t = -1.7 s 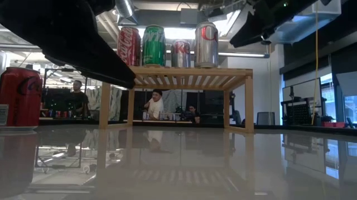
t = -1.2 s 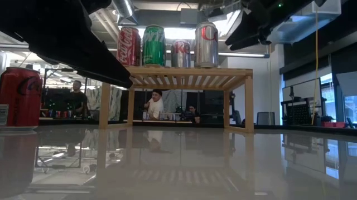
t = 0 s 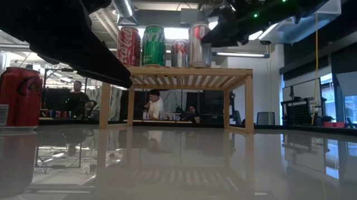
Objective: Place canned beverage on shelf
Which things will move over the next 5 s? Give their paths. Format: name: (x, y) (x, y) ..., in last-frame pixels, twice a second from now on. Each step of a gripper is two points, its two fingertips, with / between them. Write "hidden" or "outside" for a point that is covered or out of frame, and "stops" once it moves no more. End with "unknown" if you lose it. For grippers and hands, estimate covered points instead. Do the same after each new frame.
silver Diet Coke can: (200, 46) (197, 46) (193, 46) (189, 46) (184, 46) stops
robot's left gripper: (133, 85)/(130, 79) (133, 85)/(130, 79) (133, 85)/(130, 79) (133, 85)/(130, 79) (133, 85)/(130, 79) (133, 85)/(130, 79) (133, 75)/(131, 65) (103, 42)/(103, 20) (63, 60)/(71, 52) (39, 66)/(52, 65) (19, 71)/(33, 75)
robot's right gripper: (201, 42)/(209, 46) (193, 46)/(203, 49) (193, 42)/(203, 46) (186, 43)/(197, 48) (181, 40)/(192, 46) (179, 36)/(190, 42) (200, 26)/(208, 31) (225, 15)/(219, 23) (233, 16)/(221, 27) (234, 19)/(222, 31) (236, 16)/(222, 29)

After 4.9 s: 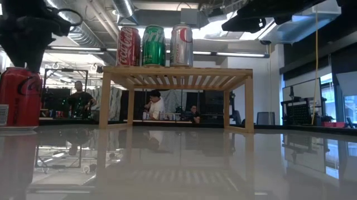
red Coke Zero can: (19, 99) (21, 99) (24, 98) (28, 98) (37, 96) (92, 81) (136, 91) (148, 92) (146, 92) (155, 92) (157, 93)
robot's left gripper: (21, 69)/(36, 72) (16, 73)/(30, 78) (31, 59)/(43, 56) (20, 73)/(32, 74) (33, 86)/(32, 83) (92, 70)/(81, 57) (144, 78)/(127, 67) (160, 68)/(139, 51) (118, 64)/(97, 56) (132, 90)/(127, 82) (134, 93)/(135, 92)
robot's right gripper: (236, 16)/(222, 29) (235, 14)/(221, 26) (235, 13)/(221, 25) (232, 18)/(218, 29) (228, 20)/(215, 30) (237, 23)/(220, 37) (236, 36)/(219, 48) (232, 34)/(216, 47) (217, 28)/(204, 43) (207, 49)/(190, 65) (184, 35)/(173, 56)

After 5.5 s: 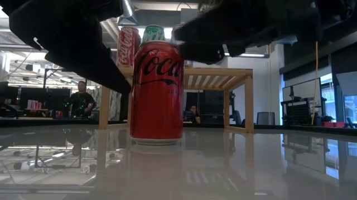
red Coke Zero can: (157, 93) (150, 92) (156, 84) (174, 56) (210, 0) (221, 11) (219, 29) (212, 47) (209, 51) stops
robot's left gripper: (130, 93)/(130, 92) (132, 90)/(132, 87) (132, 87)/(130, 82) (111, 73)/(98, 54) (111, 68)/(99, 46) (113, 66)/(103, 44) (114, 65)/(106, 43) stops
robot's right gripper: (174, 40)/(169, 57) (143, 62)/(147, 75) (132, 70)/(139, 77) (152, 21)/(154, 38) outside outside/(218, 0) (209, 17)/(214, 24) (201, 39)/(208, 45) (199, 45)/(206, 50) (209, 25)/(217, 34) outside/(258, 16)

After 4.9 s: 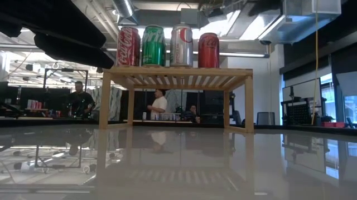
robot's left gripper: (114, 65)/(107, 45) (117, 61)/(110, 34) (127, 47)/outside (130, 51)/outside (133, 52)/outside (133, 52)/outside (133, 52)/outside (133, 52)/outside (131, 52)/outside (130, 51)/outside (130, 51)/outside
robot's right gripper: outside/(246, 16) outside/(329, 24) outside outside outside outside outside outside outside outside outside/(349, 77)

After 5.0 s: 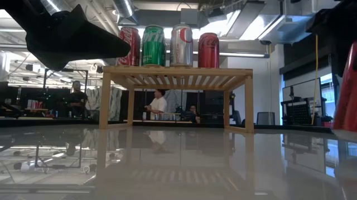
red Coke Zero can: (356, 91) (356, 92) (356, 92) (356, 92) (356, 92) (356, 92) (356, 92) (356, 92) (353, 92) (309, 74) (256, 52)
robot's left gripper: (130, 51)/outside (129, 50)/outside (129, 50)/outside (130, 50)/outside (131, 50)/outside (132, 51)/outside (132, 51)/outside (132, 51)/outside (132, 51)/outside (138, 54)/outside (145, 55)/outside
robot's right gripper: outside/(349, 77) outside outside outside outside outside outside outside outside/(322, 89) (313, 14)/(288, 28) (217, 1)/(221, 5)

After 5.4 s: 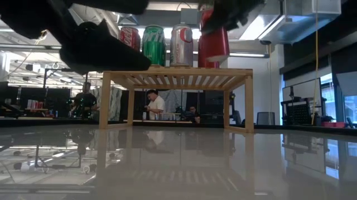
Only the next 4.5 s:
red Coke Zero can: (214, 34) (211, 40) (208, 45) stops
robot's left gripper: (149, 65)/(145, 11) (165, 72)/(174, 37) (167, 74)/(178, 41) (167, 75)/(177, 40) (167, 75)/(177, 40) (167, 75)/(177, 40) (170, 69)/(178, 35) (181, 75)/(187, 57) (171, 71)/(171, 71) (117, 58)/(116, 58)
robot's right gripper: (202, 31)/(209, 34) (198, 39)/(206, 43) (196, 44)/(204, 47) (195, 44)/(206, 48) (195, 34)/(205, 38) (198, 32)/(208, 36) (213, 3)/(220, 12) (254, 10)/(251, 17) (268, 32)/(268, 32) (275, 32)/(274, 32)

